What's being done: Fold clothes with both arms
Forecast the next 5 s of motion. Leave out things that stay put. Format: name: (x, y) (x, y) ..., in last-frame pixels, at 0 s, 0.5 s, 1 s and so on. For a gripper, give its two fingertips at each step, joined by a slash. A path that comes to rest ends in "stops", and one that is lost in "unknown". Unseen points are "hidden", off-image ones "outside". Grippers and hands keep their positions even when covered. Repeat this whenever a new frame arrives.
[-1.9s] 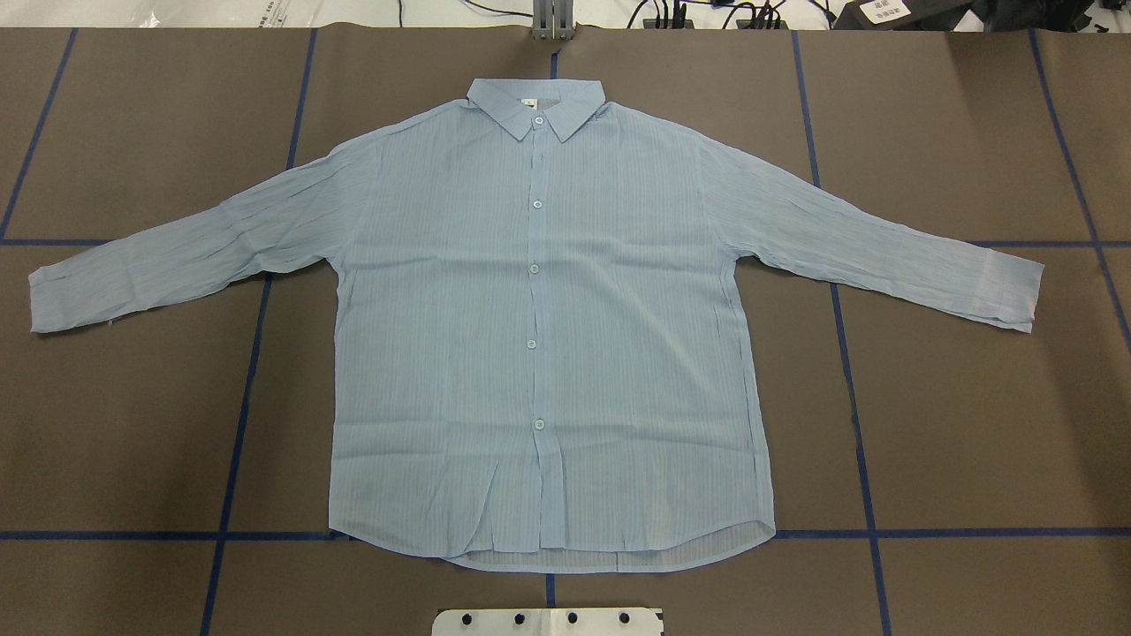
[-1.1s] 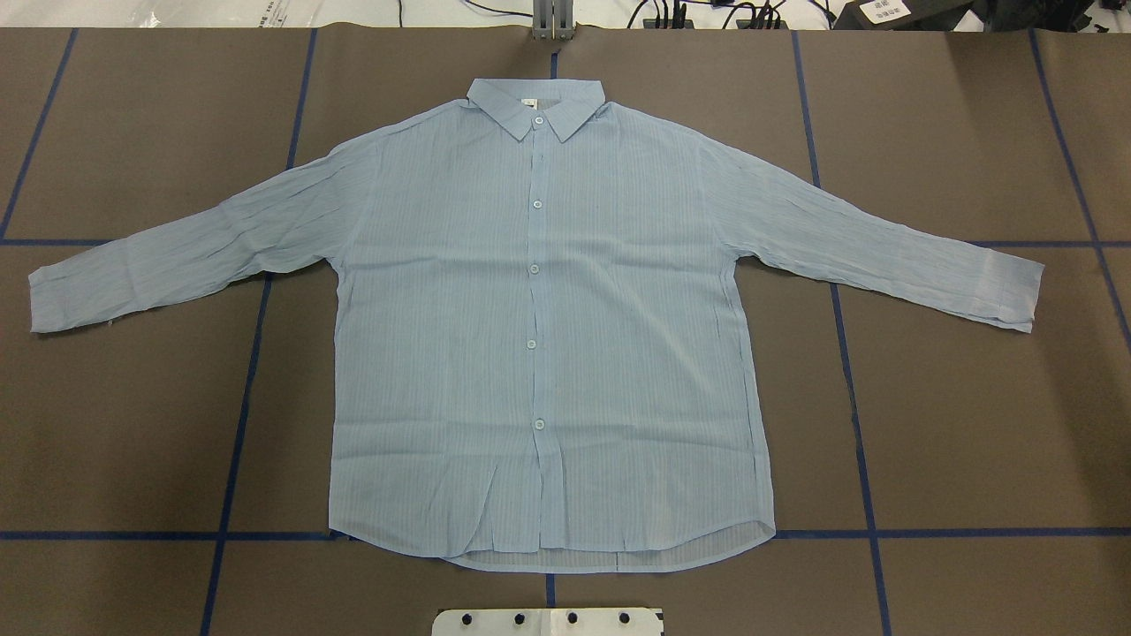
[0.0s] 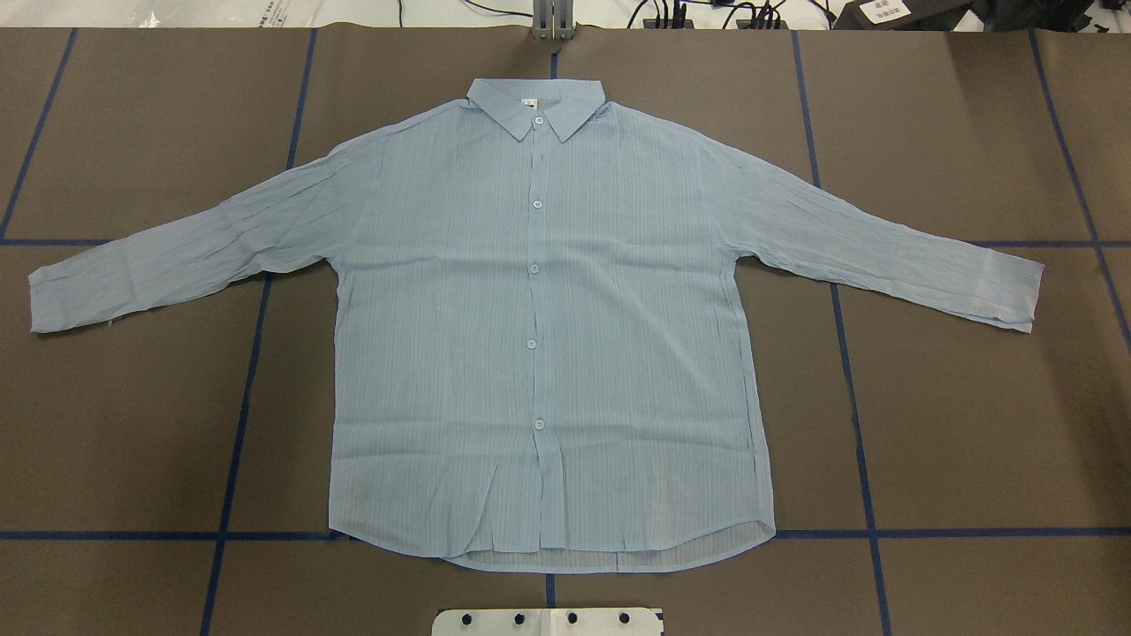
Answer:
light blue button-up shirt: (541, 322) (541, 322) (541, 322) (541, 322) (541, 322) (541, 322) (541, 322) (539, 322) (533, 322) (523, 324) (513, 326)
robot's right gripper: outside (1114, 282)/outside (1034, 300)/(1092, 299) (1005, 310)/(1054, 307) (1010, 314)/(1039, 313) (1012, 314)/(1034, 312) (1018, 314)/(1026, 313) (1003, 292)/(1004, 292) (926, 217)/(926, 217) (727, 143)/(728, 143) (550, 115)/(551, 115)

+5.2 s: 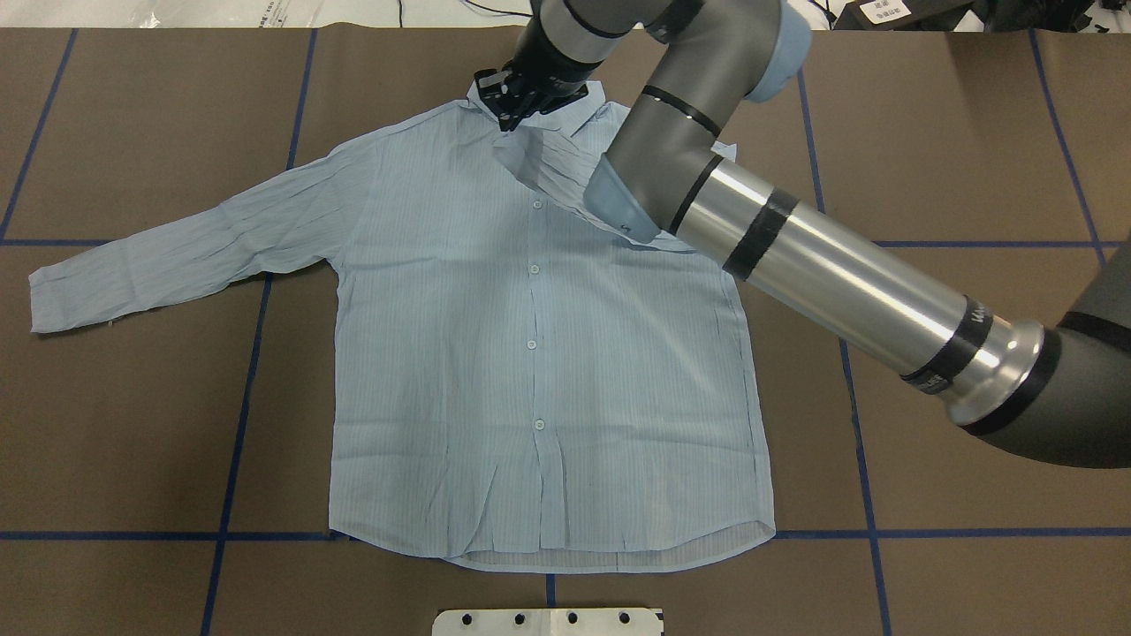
robot's right gripper: (504, 125)/(505, 125) (429, 161)/(429, 161) (422, 189)/(424, 188) (375, 203)/(431, 189) (401, 209)/(466, 201) (424, 216)/(486, 223) (430, 226)/(489, 235) (423, 224)/(482, 233) (398, 216)/(458, 225) (331, 222)/(396, 230) (305, 202)/(377, 211)

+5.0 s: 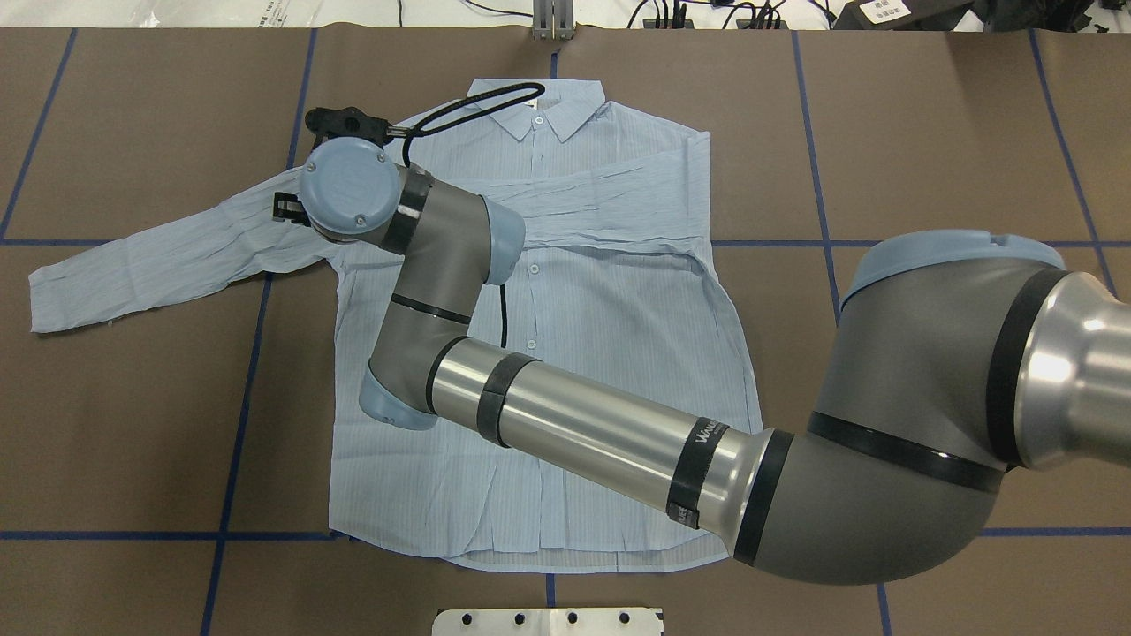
robot's left gripper: outside outside outside outside/(24, 301) (4, 320)/(49, 302) (15, 322)/(53, 307) (23, 325)/(55, 313) (31, 325)/(52, 317) (43, 319)/(48, 318) (66, 292)/(67, 292) (167, 186)/(168, 185)
robot's right gripper: (308, 200)/(381, 208) (405, 188)/(479, 190) (574, 188)/(649, 182) (640, 190)/(714, 182) (642, 191)/(716, 182) (642, 193)/(716, 184) (641, 193)/(715, 185) (641, 193)/(715, 184) (642, 193)/(716, 184) (660, 193)/(734, 186) (747, 197)/(819, 187)

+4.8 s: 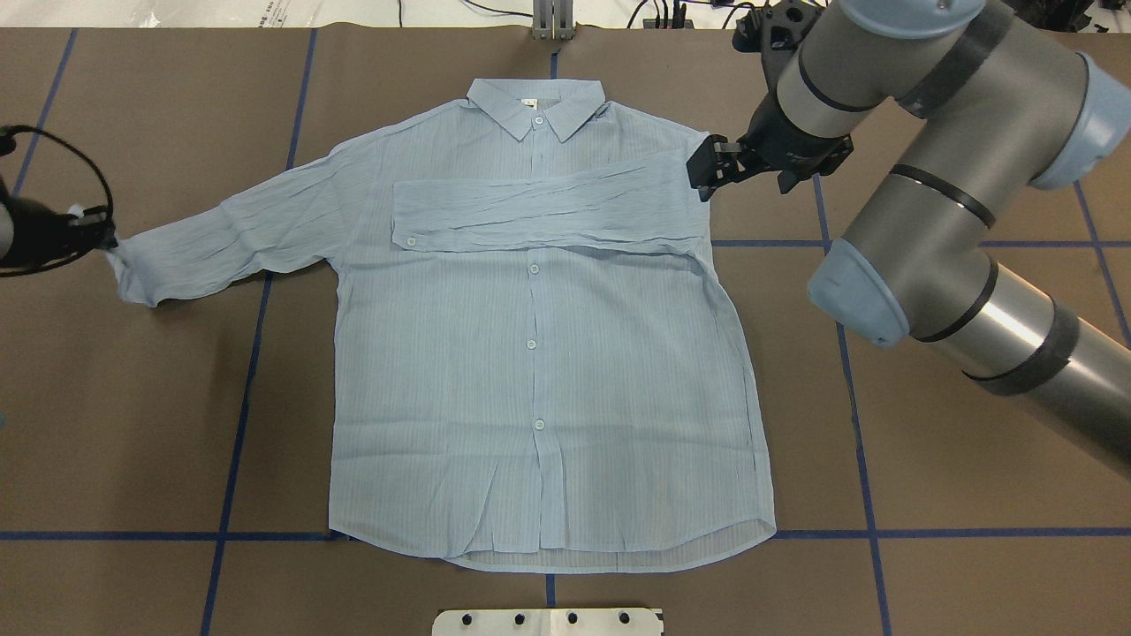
light blue button-up shirt: (516, 327) (525, 328) (543, 332) stops
robot's left gripper: (107, 245)/(108, 244) (248, 123)/(249, 123) (462, 92)/(462, 91) (538, 154)/(539, 153) (574, 191)/(574, 191) (580, 215)/(604, 202) (547, 222)/(605, 193) (447, 248)/(511, 227) (311, 304)/(380, 285) (285, 320)/(357, 300) (291, 320)/(363, 301)
robot's right gripper: (701, 194)/(774, 187) (799, 200)/(872, 186) (854, 197)/(926, 181) (859, 198)/(930, 182) (860, 199)/(931, 183) (860, 199)/(931, 183) (859, 202)/(929, 186) (835, 245)/(902, 237) (752, 358)/(821, 355) (711, 474)/(780, 472) (733, 497)/(800, 496)

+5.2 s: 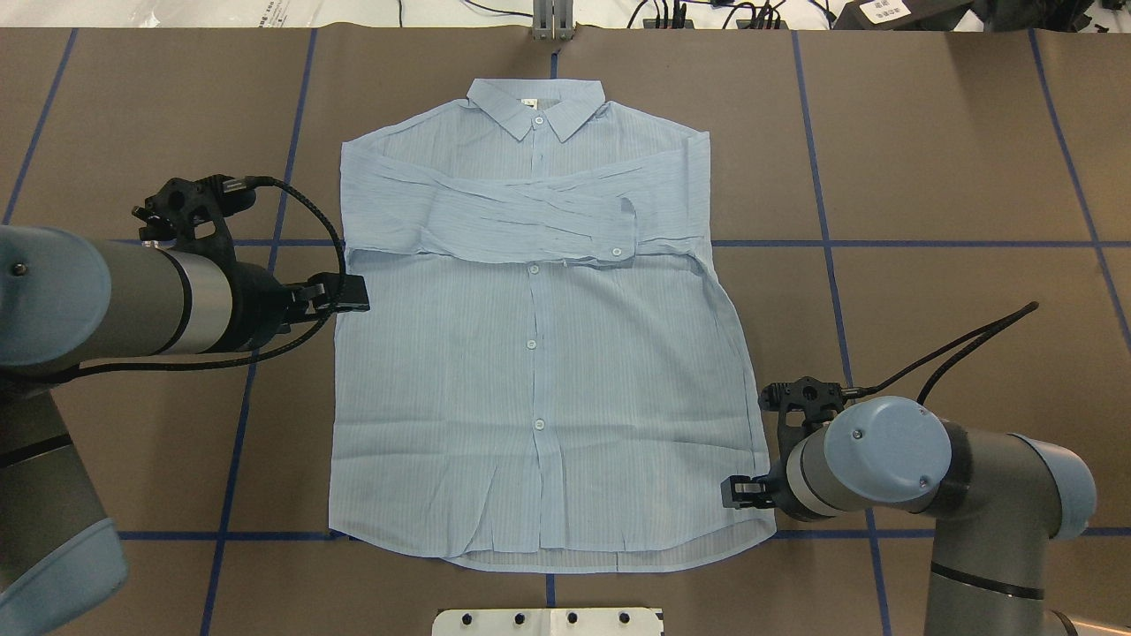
robot's left gripper: (292, 320)/(363, 301) (292, 319)/(364, 301) (292, 319)/(364, 301) (292, 319)/(364, 301) (291, 333)/(362, 314) (303, 482)/(373, 462) (306, 542)/(370, 522) (306, 540)/(363, 523) (306, 535)/(357, 520) (312, 533)/(358, 520) (316, 525)/(357, 514)
robot's right gripper: (737, 499)/(799, 498) (744, 503)/(793, 503) (759, 507)/(775, 506) (761, 509)/(770, 509) (755, 506)/(756, 506) (749, 504)/(750, 504) stops

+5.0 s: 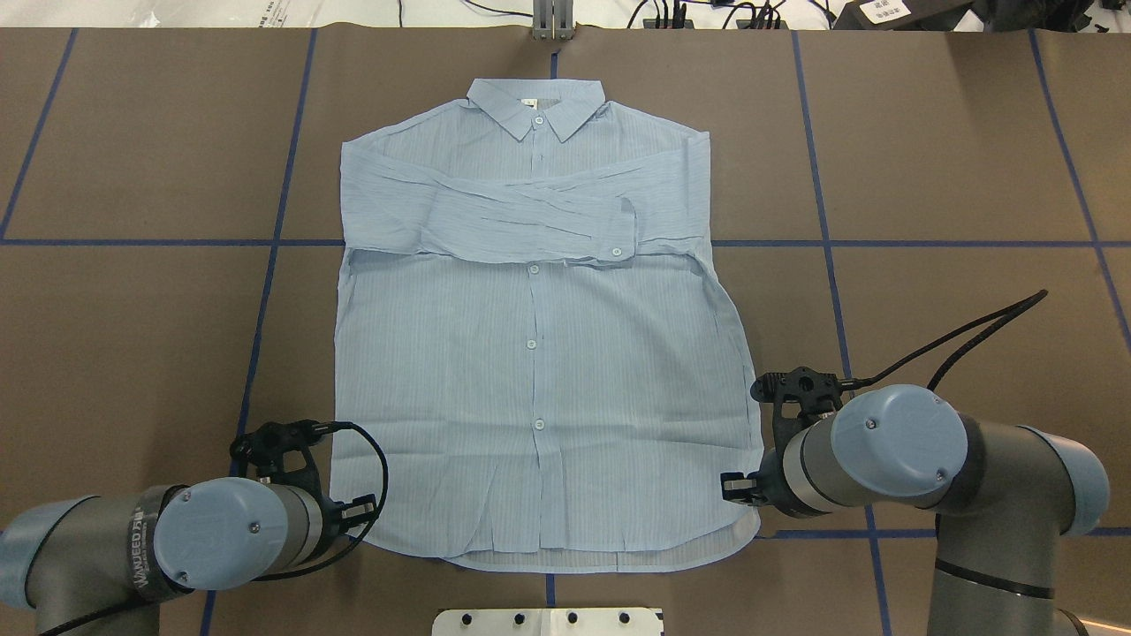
light blue button-up shirt: (543, 332) (543, 332) (543, 332) (543, 332) (543, 332) (541, 328) (539, 318) (537, 313) (537, 303) (536, 292) (535, 282)
robot's left gripper: (316, 525)/(357, 514) (318, 520)/(354, 510) (322, 518)/(349, 511) (338, 514)/(340, 513) (340, 495)/(341, 495) (329, 471)/(330, 471) (314, 461)/(315, 461) (323, 463)/(323, 463) (327, 464)/(327, 464) (327, 463)/(328, 463) (311, 423)/(312, 424)
robot's right gripper: (751, 496)/(751, 496) (751, 496)/(752, 496) (752, 497)/(753, 497) (752, 496)/(753, 496) (752, 485)/(753, 485) (759, 448)/(760, 448) (764, 428)/(765, 428) (765, 416)/(766, 416) (770, 404)/(771, 405) (775, 380)/(776, 380) (798, 344)/(798, 344)

